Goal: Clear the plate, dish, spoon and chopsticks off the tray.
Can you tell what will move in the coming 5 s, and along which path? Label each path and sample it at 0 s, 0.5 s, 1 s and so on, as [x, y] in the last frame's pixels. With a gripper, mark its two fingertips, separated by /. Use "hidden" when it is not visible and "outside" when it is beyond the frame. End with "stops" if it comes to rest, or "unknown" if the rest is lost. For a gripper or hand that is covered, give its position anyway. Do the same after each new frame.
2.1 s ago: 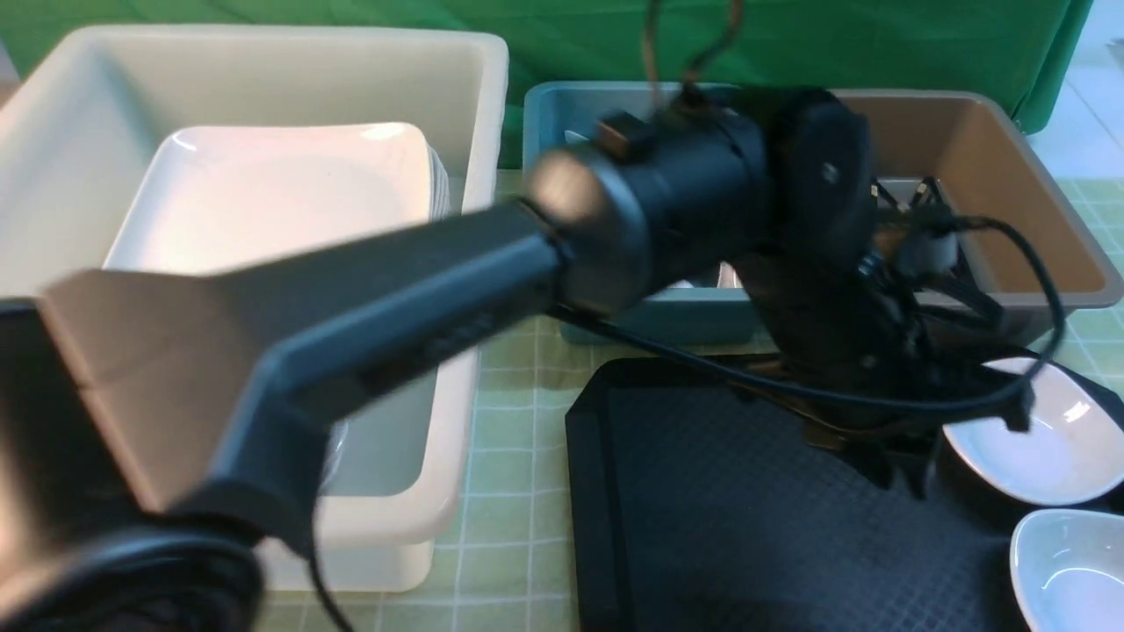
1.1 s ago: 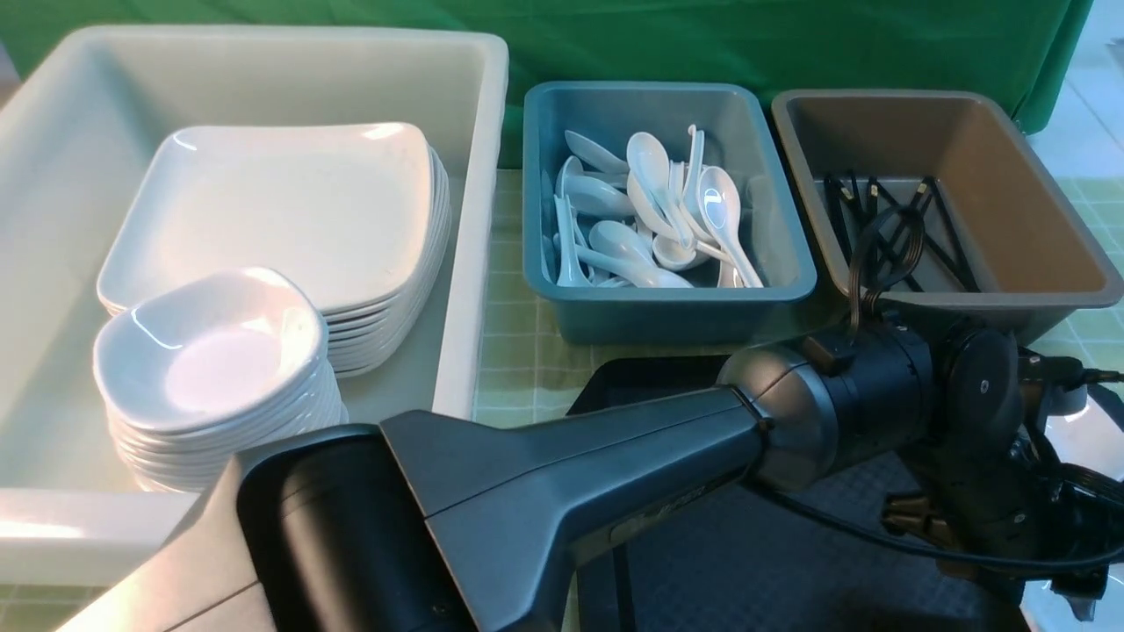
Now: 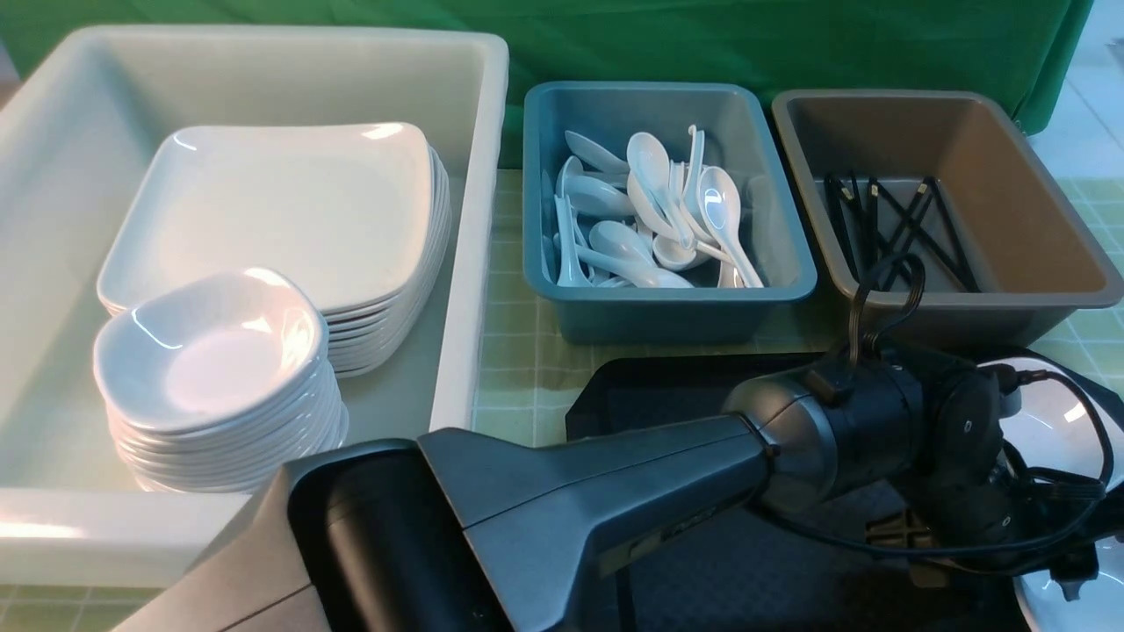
small white dish: [1105, 586] [1110, 590] [1091, 560] [776, 479] [462, 397] [211, 332] [204, 339] stops
robot's left gripper: [991, 583]/[1070, 580] [1017, 590]/[1049, 588] [1010, 536]/[1014, 537] [636, 35]/[641, 35] [118, 217]/[122, 216] [117, 349]/[120, 347] [84, 368]/[132, 340] [262, 196]/[293, 174] [783, 358]/[786, 357] [958, 449]/[1026, 436] [955, 456]/[1018, 432]

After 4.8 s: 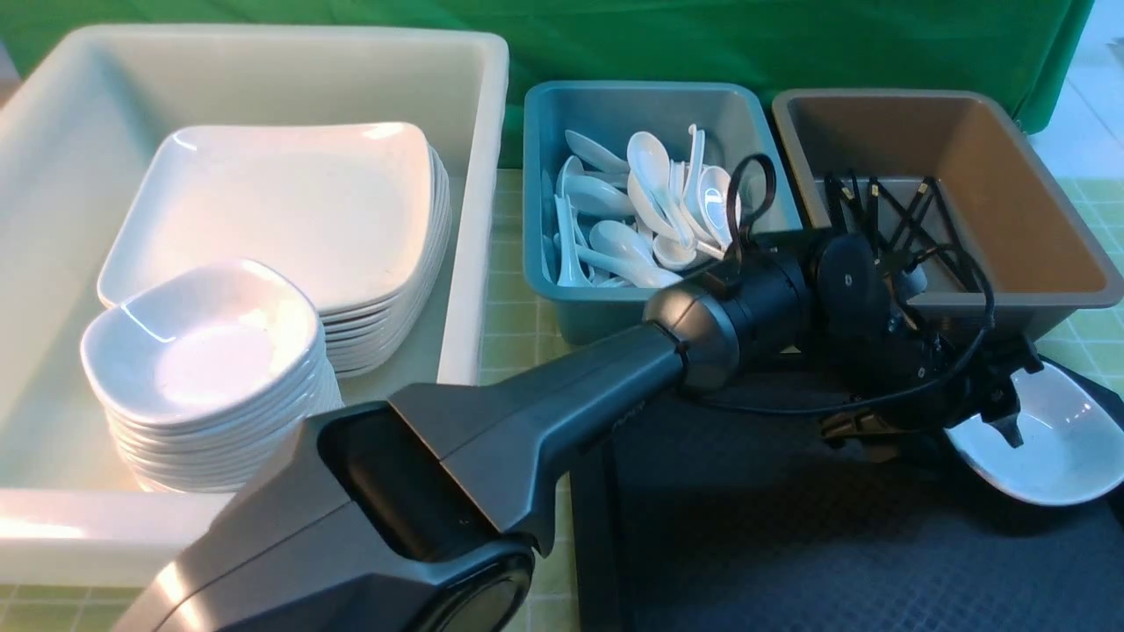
small white dish: [1033, 430] [1040, 429] [1057, 440] [1059, 381] [875, 85] [371, 113] [169, 278] [169, 307] [185, 330] [200, 335] [200, 335]
robot's left gripper: [947, 453]/[1012, 430] [975, 442]/[1031, 420] [984, 462]/[1021, 445] [1019, 419]/[1022, 418] outside [202, 176]/[205, 175] [95, 328]/[97, 325] [80, 327]/[117, 299] [30, 365]/[91, 332] [24, 327]/[69, 306] outside

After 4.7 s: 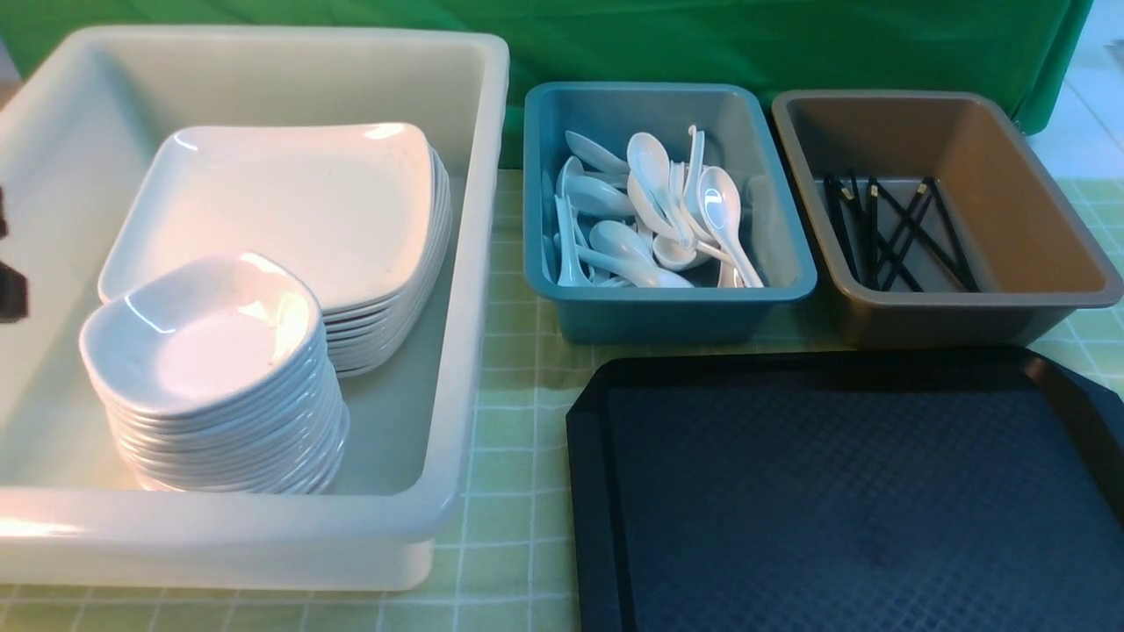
robot's left gripper: [0, 296]/[12, 293] outside outside outside outside outside outside outside outside outside [15, 573]/[15, 573]

